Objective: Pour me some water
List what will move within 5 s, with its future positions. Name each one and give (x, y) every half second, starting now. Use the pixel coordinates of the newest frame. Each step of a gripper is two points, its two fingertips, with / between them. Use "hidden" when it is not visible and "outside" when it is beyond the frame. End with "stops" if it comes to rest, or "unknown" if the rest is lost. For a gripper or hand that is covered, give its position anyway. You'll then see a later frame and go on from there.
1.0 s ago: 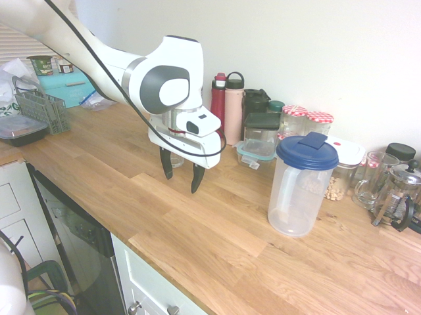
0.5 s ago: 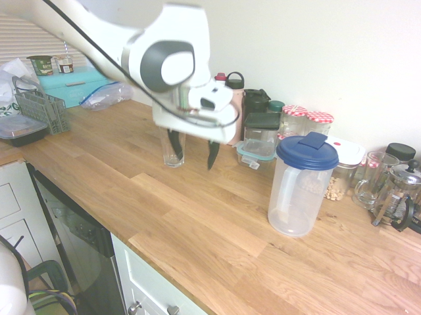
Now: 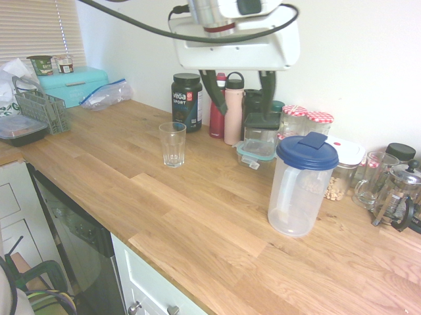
clear plastic pitcher with blue lid: (300, 186) (300, 186) (300, 186) (300, 186) (299, 185) (297, 179) (290, 152) (234, 112) (193, 121) (196, 127) (201, 136)
gripper: (260, 114)/(223, 110) (309, 164)/(265, 153) (303, 186)/(263, 173) (297, 188)/(265, 176) (295, 191)/(276, 184) (291, 187)/(286, 185) (296, 158)/(292, 158) (239, 101)/(235, 101) (200, 104)/(197, 104) (206, 102)/(204, 103) (207, 110)/(206, 111)

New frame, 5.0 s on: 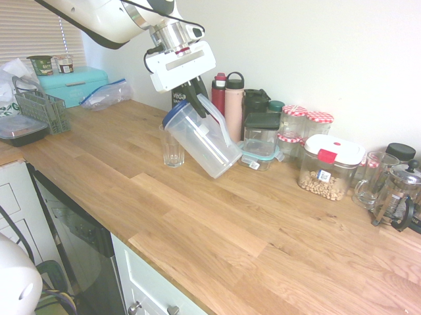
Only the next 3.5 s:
clear plastic pitcher with blue lid: (201, 136) (200, 133) (197, 133) (207, 116) (254, 126) (300, 136) (302, 164) (303, 182)
gripper: (207, 110)/(206, 111) (204, 106)/(202, 108) (202, 106)/(200, 107) (211, 81)/(209, 82) (247, 114)/(244, 114) (313, 129)/(309, 129) (307, 167)/(303, 166) (297, 185)/(294, 183)

